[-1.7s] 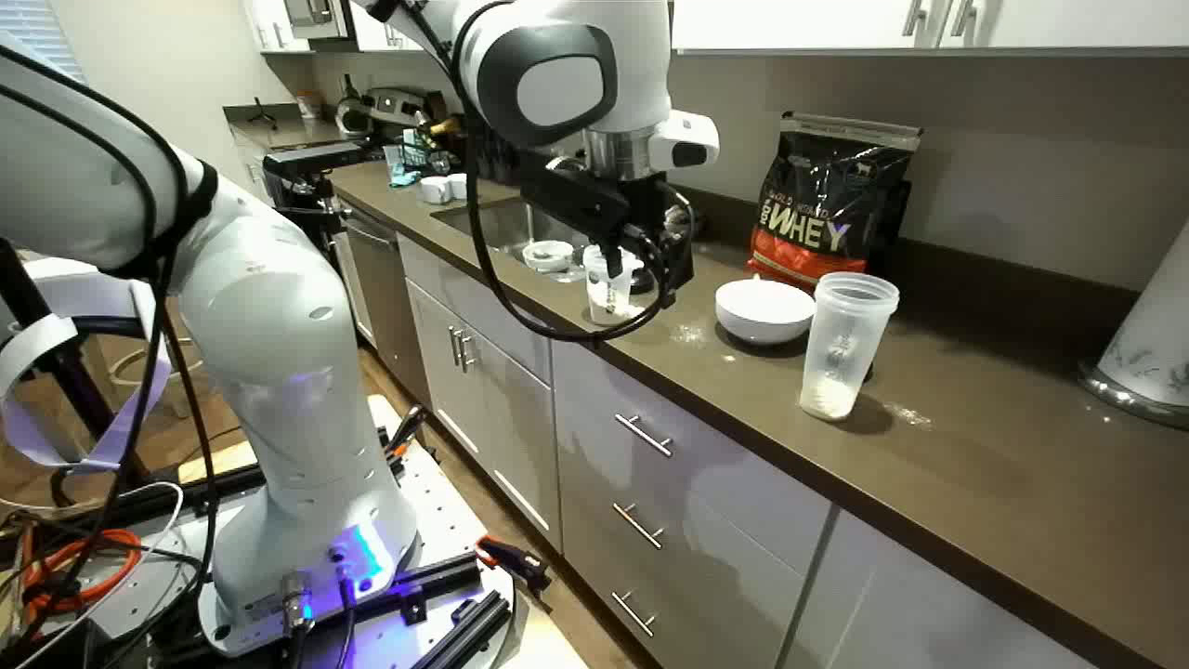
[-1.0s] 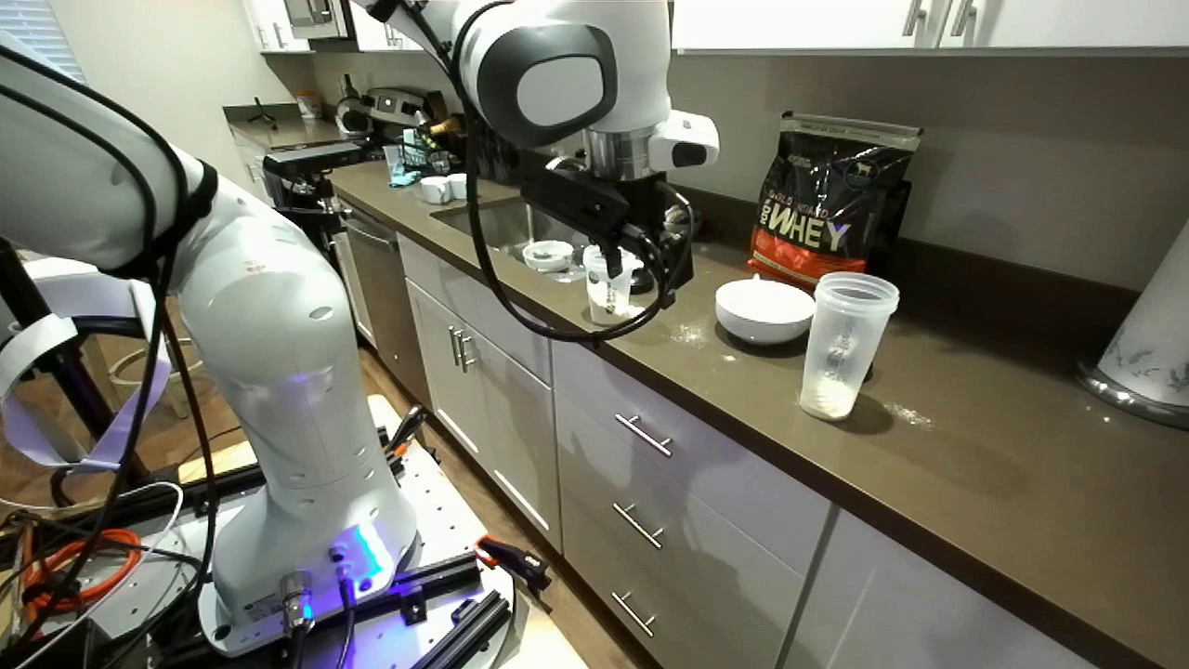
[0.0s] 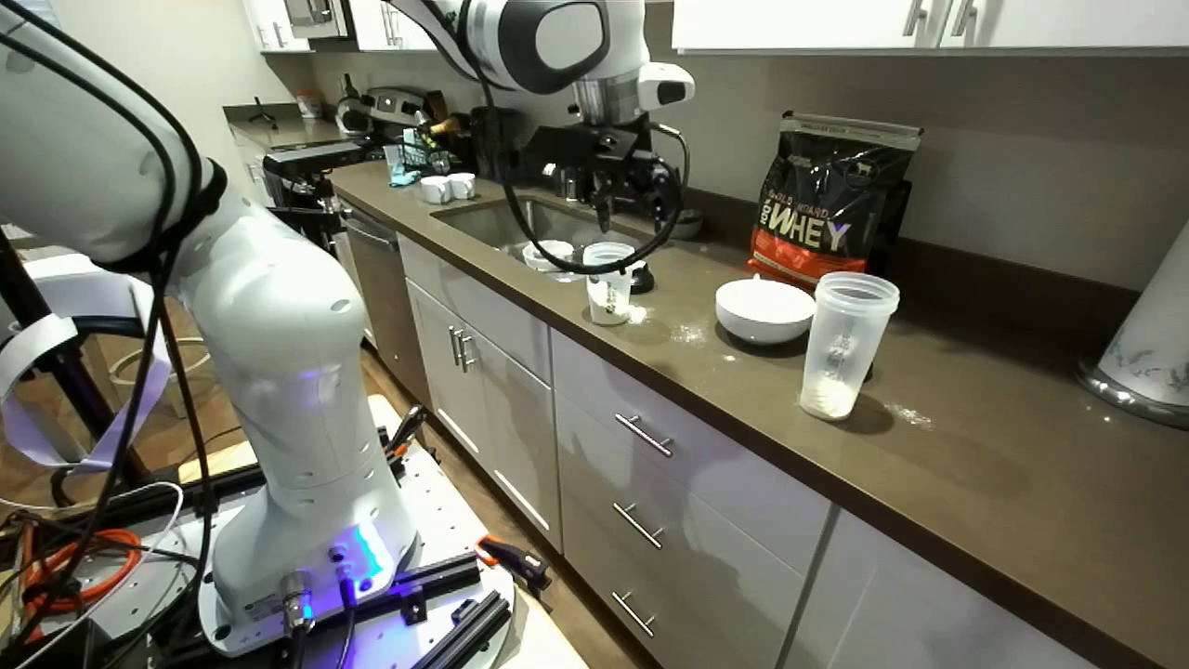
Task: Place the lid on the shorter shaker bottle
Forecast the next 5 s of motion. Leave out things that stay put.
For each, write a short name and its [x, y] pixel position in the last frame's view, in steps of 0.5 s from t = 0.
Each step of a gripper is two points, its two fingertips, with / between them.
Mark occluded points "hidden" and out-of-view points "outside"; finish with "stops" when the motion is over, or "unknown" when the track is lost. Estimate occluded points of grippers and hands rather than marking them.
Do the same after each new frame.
gripper: [661, 243]/[610, 232] [671, 208]/[621, 204] [655, 206]/[609, 203] [637, 215]/[593, 212] [625, 237]/[582, 233] [640, 245]/[598, 244] [644, 252]/[602, 252] [642, 260]/[600, 259] [634, 265]/[593, 264] stops

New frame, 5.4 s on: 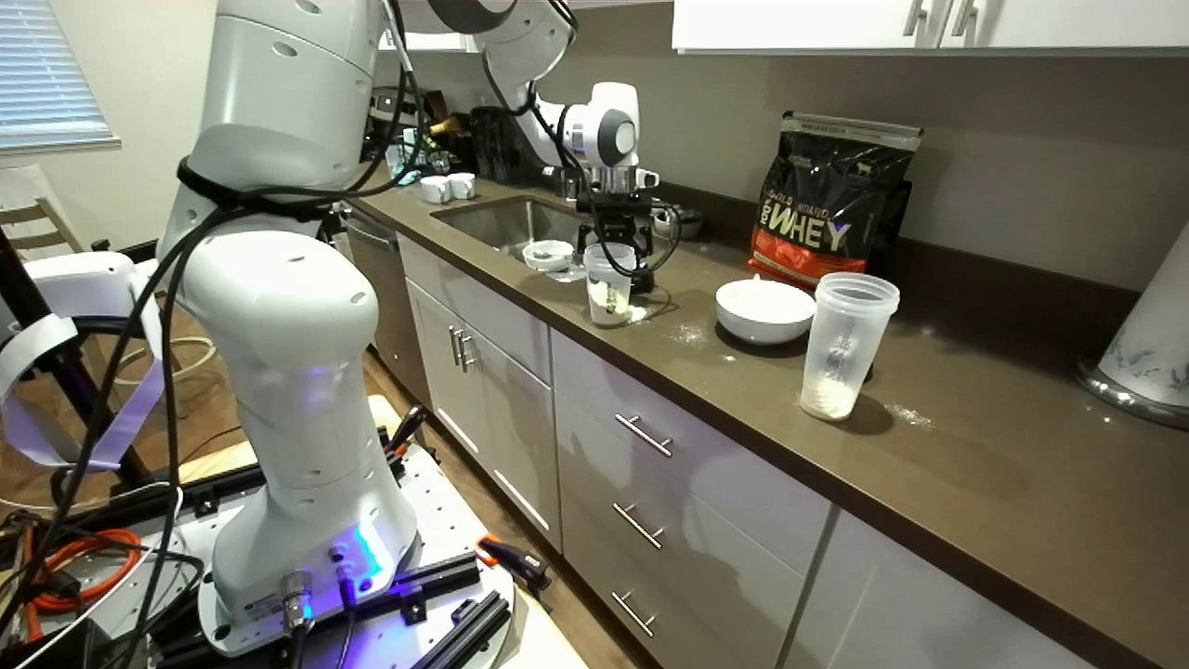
black shaker lid: [632, 277] [632, 277] [632, 277] [635, 277] [643, 277] [653, 277] [665, 277] [665, 251] [657, 236] [646, 223] [636, 213]
gripper: [637, 274]/[595, 273] [645, 274]/[605, 273] [648, 274]/[607, 272] [645, 277]/[617, 275] [646, 276]/[630, 275] [657, 278]/[641, 277] [669, 270]/[652, 269] [672, 246]/[654, 247] [662, 232]/[644, 233] [651, 221]/[632, 222] [640, 207]/[621, 209]

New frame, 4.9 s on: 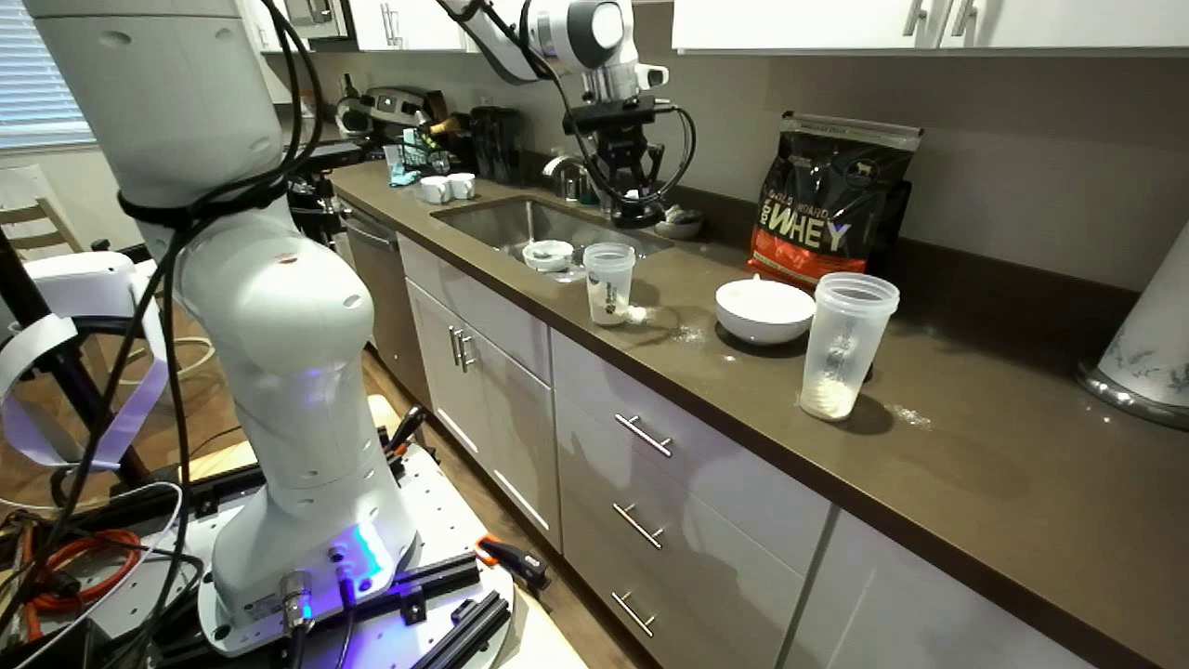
black shaker lid: [637, 212] [626, 220] [614, 229] [605, 236] stops
gripper: [642, 208]/[623, 210] [629, 210]/[608, 211] [620, 221]/[600, 220] [612, 233]/[591, 232] stops

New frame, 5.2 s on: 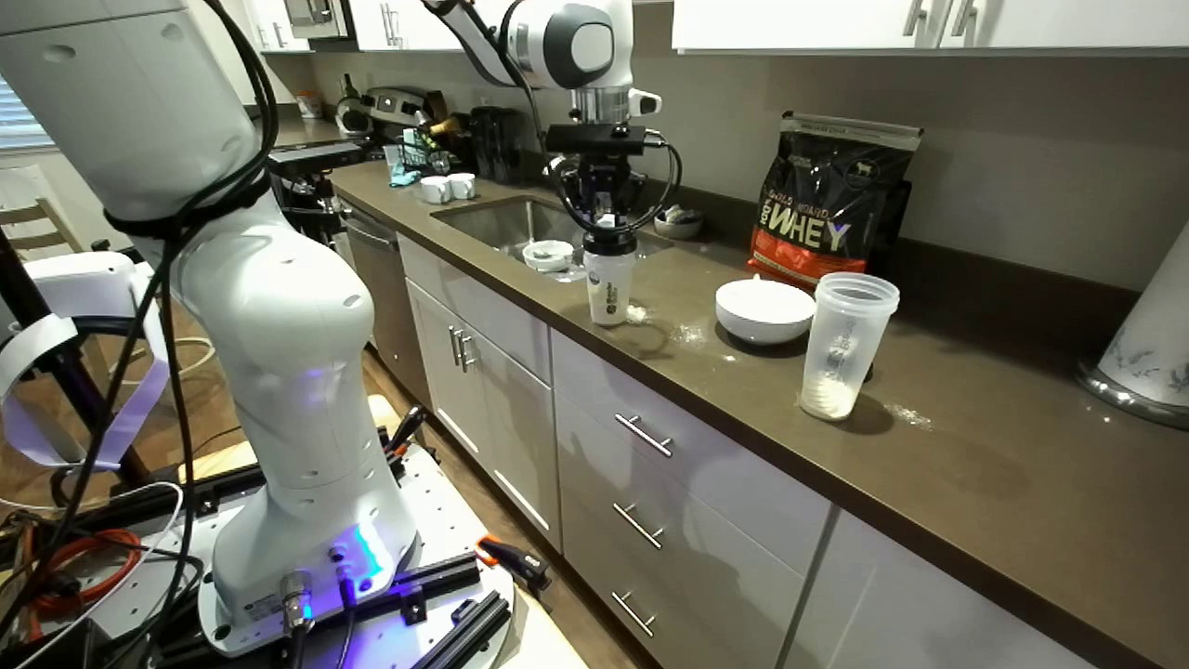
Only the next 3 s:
gripper: [617, 235]/[596, 234] [618, 239]/[597, 237] [618, 242]/[597, 241] [617, 248]/[595, 246] [629, 242]/[584, 239] [637, 230]/[586, 227] [655, 229]/[603, 227]

